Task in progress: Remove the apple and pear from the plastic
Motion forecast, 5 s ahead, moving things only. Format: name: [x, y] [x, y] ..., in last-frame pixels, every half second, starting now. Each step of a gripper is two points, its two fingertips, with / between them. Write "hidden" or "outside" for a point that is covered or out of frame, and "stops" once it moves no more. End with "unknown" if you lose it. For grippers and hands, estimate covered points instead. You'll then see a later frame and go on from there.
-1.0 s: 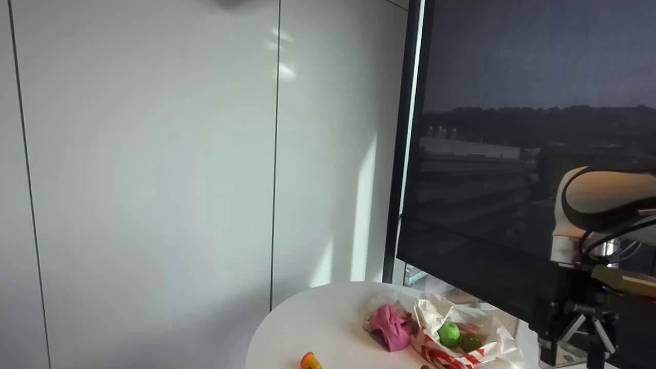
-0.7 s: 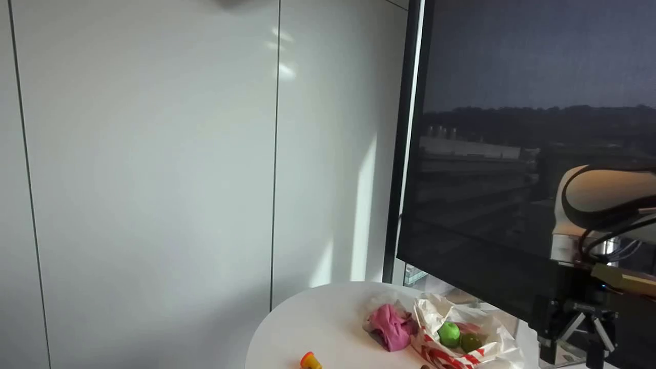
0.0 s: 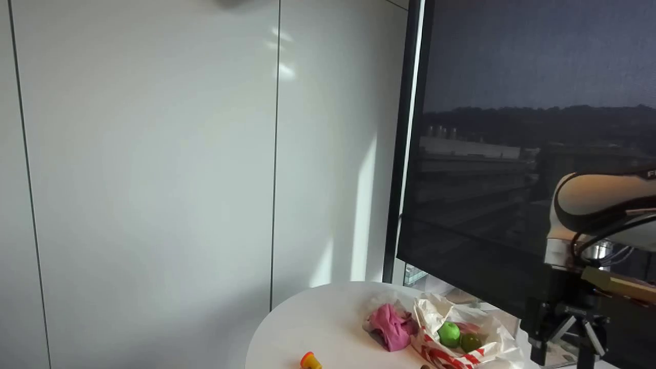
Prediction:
green apple: [449, 334] [449, 334] [449, 334] [449, 334] [449, 334] [450, 334] [453, 333] [451, 330] [422, 349] [402, 359] [400, 358]
gripper: outside/[539, 363] outside/[478, 357] [474, 340]/[444, 334] [465, 333]/[439, 329] [463, 335]/[440, 332] [457, 339]/[439, 339] [463, 331]/[445, 331] [465, 333]/[446, 333] [429, 348]/[413, 355] [414, 356]/[394, 366] [433, 323]/[410, 327]

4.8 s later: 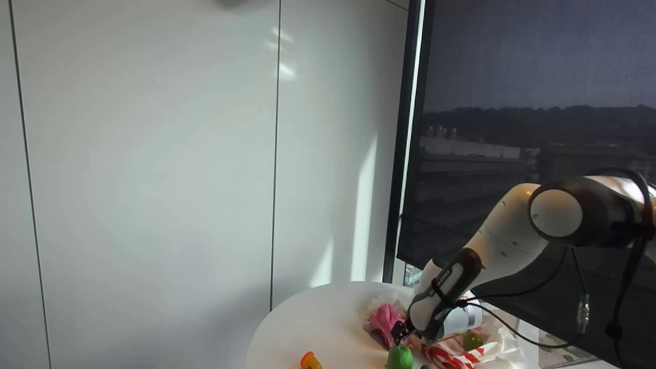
dark green pear: [472, 342] [472, 342] [472, 342] [472, 342] [472, 342] hidden [444, 322] [435, 342] [425, 362] stops
gripper: [416, 338]/[396, 344] [465, 314]/[440, 313] [475, 333]/[450, 331] [480, 333]/[455, 331] [484, 338]/[459, 335] [481, 331]/[462, 329] [462, 318]/[444, 318] [437, 338]/[419, 339] [431, 359]/[414, 363] [443, 355]/[420, 361] [460, 350]/[435, 354]

